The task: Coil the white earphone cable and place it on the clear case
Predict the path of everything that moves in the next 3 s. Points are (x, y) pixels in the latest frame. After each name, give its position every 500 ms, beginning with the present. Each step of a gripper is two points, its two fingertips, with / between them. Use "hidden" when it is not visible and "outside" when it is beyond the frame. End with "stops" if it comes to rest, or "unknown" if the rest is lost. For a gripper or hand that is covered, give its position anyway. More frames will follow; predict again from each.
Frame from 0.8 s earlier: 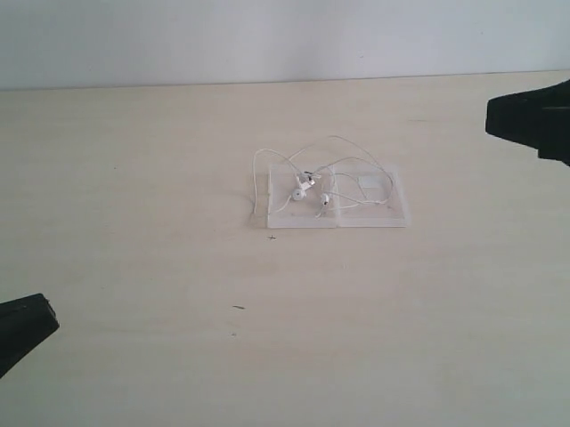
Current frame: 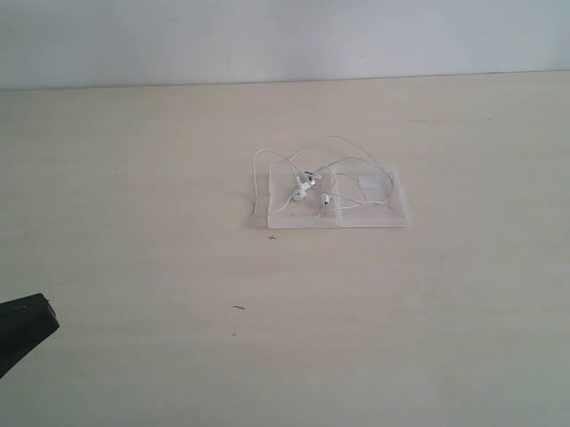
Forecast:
robot's left gripper: (57, 307)/(57, 308) (57, 308)/(58, 309) (57, 308)/(58, 309) (23, 274)/(23, 275) outside outside outside

